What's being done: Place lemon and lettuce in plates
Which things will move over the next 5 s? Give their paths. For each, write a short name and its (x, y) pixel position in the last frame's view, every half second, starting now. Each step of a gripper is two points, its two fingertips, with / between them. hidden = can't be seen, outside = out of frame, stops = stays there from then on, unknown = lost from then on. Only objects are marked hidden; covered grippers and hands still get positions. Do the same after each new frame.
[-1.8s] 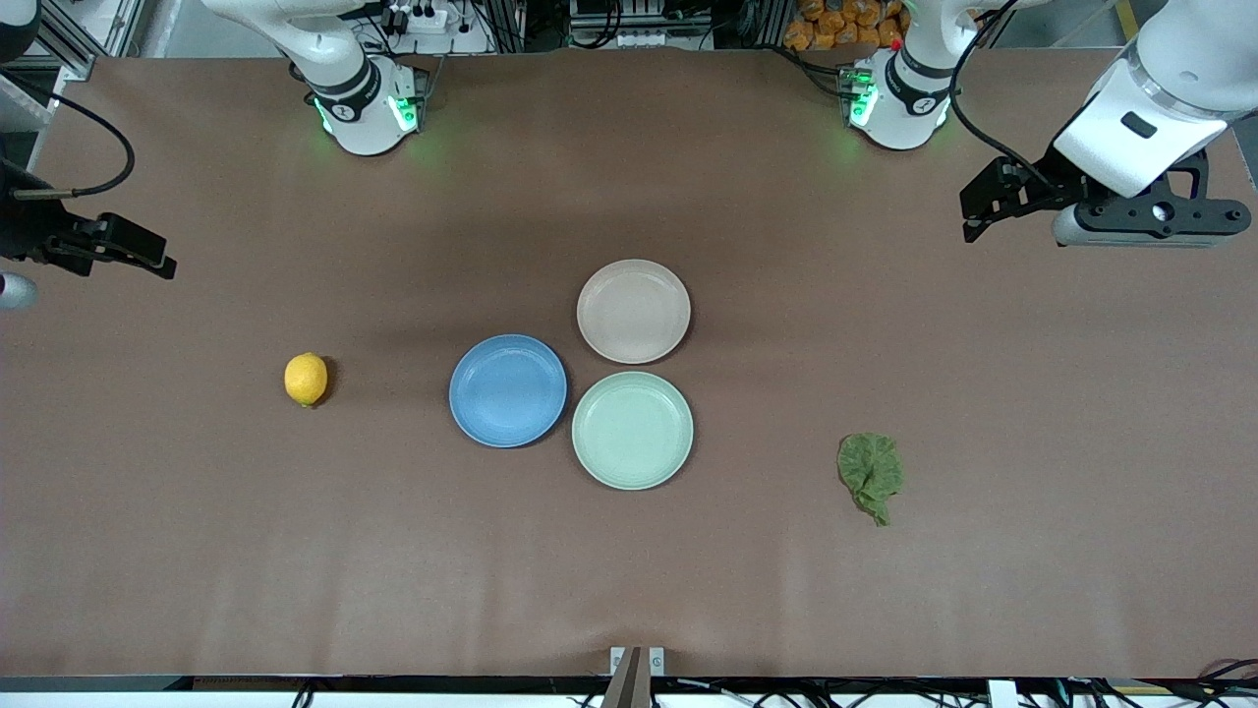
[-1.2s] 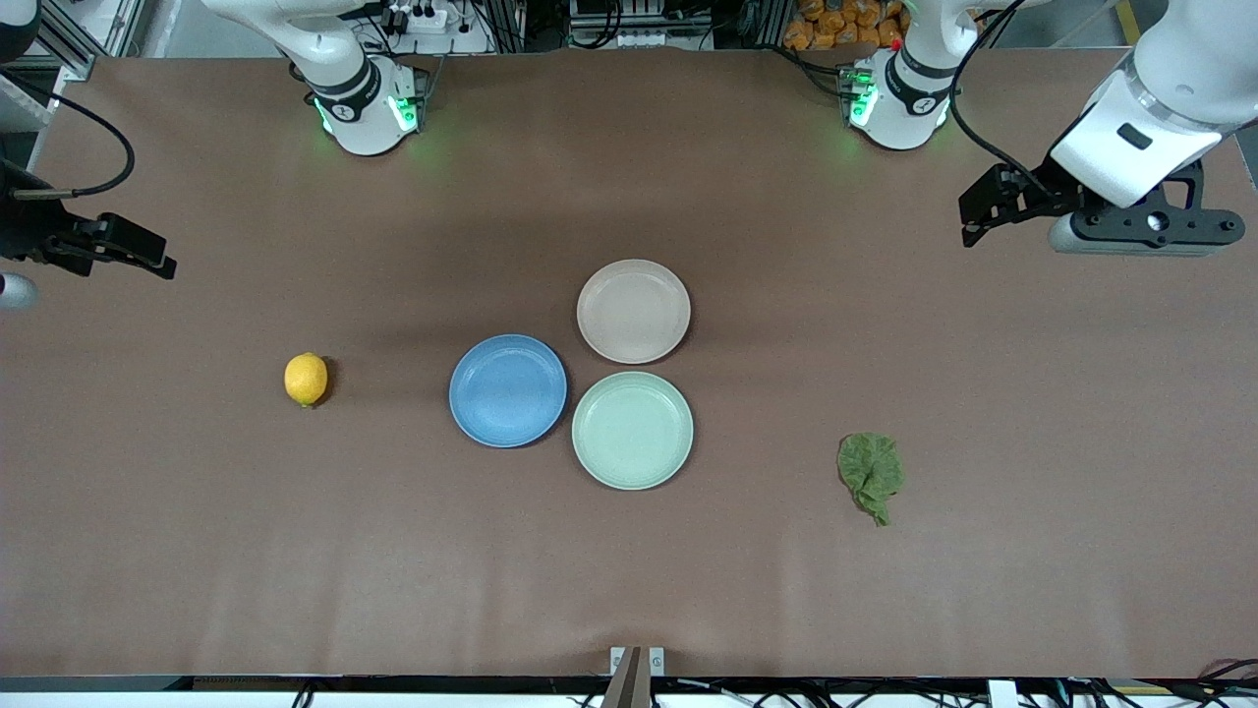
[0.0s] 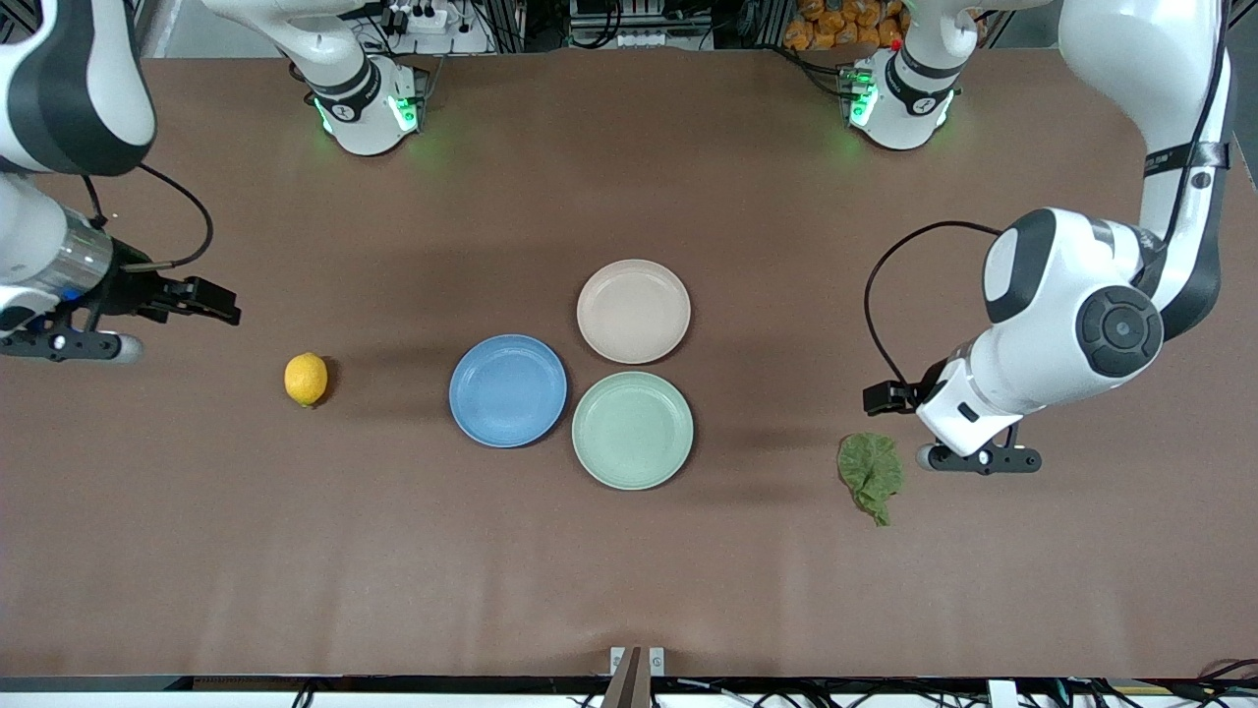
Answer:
yellow lemon: (305, 380) (305, 380) (305, 380) (305, 380) (305, 380) (305, 380) (305, 380) (305, 380) (309, 383) (348, 395) (406, 402)
green lettuce leaf: (869, 474) (869, 474) (869, 474) (869, 474) (869, 474) (869, 474) (870, 474) (864, 470) (853, 454) (804, 409) (734, 361)
robot's left gripper: (871, 410)/(934, 412) (877, 444)/(933, 441) (875, 477)/(925, 462) (863, 493)/(910, 476) (845, 491)/(894, 477) (850, 490)/(898, 479) (863, 489)/(879, 485) (872, 490)/(874, 489) (855, 463)/(857, 462) (812, 422)/(814, 421) (727, 370)/(729, 369)
robot's right gripper: (170, 316)/(236, 317) (205, 331)/(266, 326) (226, 343)/(283, 338) (249, 361)/(303, 355) (259, 372)/(310, 366) (270, 382)/(321, 378) (283, 388)/(332, 387) (293, 389)/(330, 389) (302, 391)/(331, 390) (333, 414)/(365, 409) (413, 412)/(444, 408)

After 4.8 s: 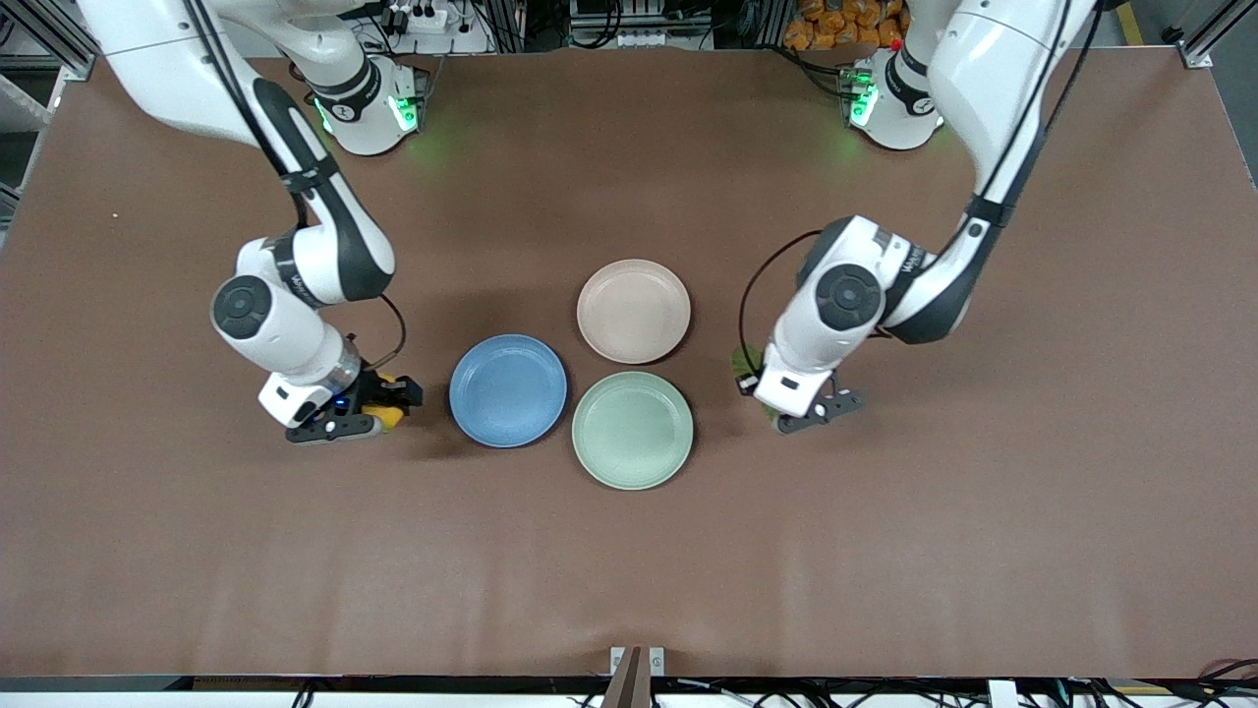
yellow lemon: (383, 403) (439, 401) (484, 397) (499, 391) stops
green lettuce leaf: (761, 382) (695, 333) (645, 298) stops
robot's left gripper: (762, 391)/(764, 391) (683, 334)/(684, 333) (649, 298)/(651, 297) (633, 295)/(656, 284) (641, 325)/(687, 301) (701, 375)/(749, 353) (779, 415)/(829, 393) (794, 408)/(843, 386) (825, 381)/(881, 375) (879, 362)/(938, 358) (940, 341)/(1006, 336)
robot's right gripper: (378, 416)/(409, 412) (454, 409)/(484, 408) (477, 405)/(507, 407) (489, 399)/(518, 402) (478, 396)/(526, 402) (457, 386)/(510, 395) (402, 393)/(461, 400) (293, 403)/(356, 412) (197, 389)/(264, 398) (136, 337)/(209, 349) (108, 287)/(183, 297)

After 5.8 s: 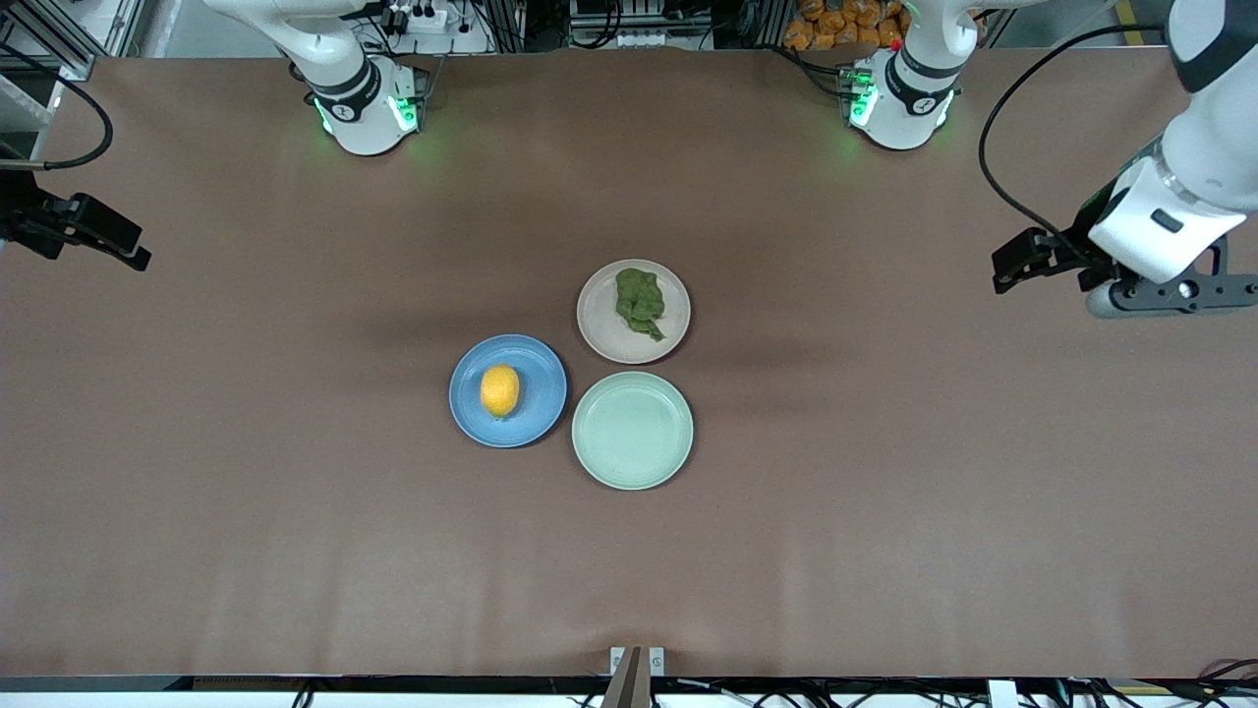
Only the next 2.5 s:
robot's left gripper: (998, 289)/(1076, 285) (1017, 239)/(1099, 235) (1017, 237)/(1098, 233) (1024, 240)/(1108, 240) stops

